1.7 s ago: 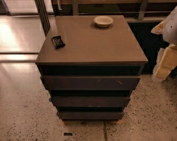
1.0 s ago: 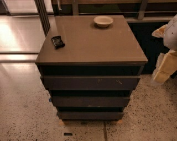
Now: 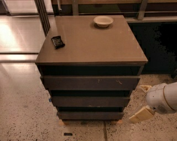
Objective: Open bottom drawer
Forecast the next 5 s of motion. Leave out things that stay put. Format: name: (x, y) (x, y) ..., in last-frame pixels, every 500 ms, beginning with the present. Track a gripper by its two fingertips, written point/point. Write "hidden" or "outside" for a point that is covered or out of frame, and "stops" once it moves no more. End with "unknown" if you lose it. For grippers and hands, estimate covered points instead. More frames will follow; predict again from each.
robot gripper with yellow fingers: (140, 87)/(129, 121) (134, 96)/(130, 110) (132, 100)/(131, 105) (131, 102)/(130, 105) (127, 104)/(126, 106) (122, 106)/(122, 108) (121, 107)/(120, 108) (121, 109)/(120, 110) (119, 112)/(118, 113) (115, 115)/(114, 115) (112, 116)/(111, 117)

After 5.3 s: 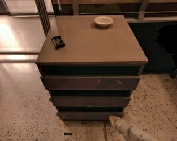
robot gripper with yellow fingers: (110, 116)/(109, 117) (110, 116)/(109, 116) (110, 113)/(109, 114) (111, 111)/(110, 111) (110, 108)/(109, 109) (110, 109)/(109, 110) (111, 109)/(110, 110) (112, 110)/(111, 111) (113, 111)/(111, 112) (111, 112)/(111, 113) (111, 112)/(111, 114)

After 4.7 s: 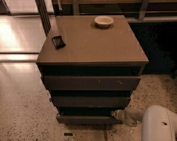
dark gray drawer: (91, 116) (91, 117) (91, 118) (91, 118) (90, 119) (90, 120) (90, 121) (90, 123) (90, 124) stops
robot gripper with yellow fingers: (111, 112)/(110, 113) (111, 113)/(111, 114) (111, 114)/(110, 115) (111, 114)/(110, 115) (109, 116)/(108, 117) (104, 119)/(104, 120) (97, 122)/(97, 123) (96, 124)/(96, 126) (97, 126)/(97, 128) (97, 128)/(97, 129) (98, 126)/(97, 128)

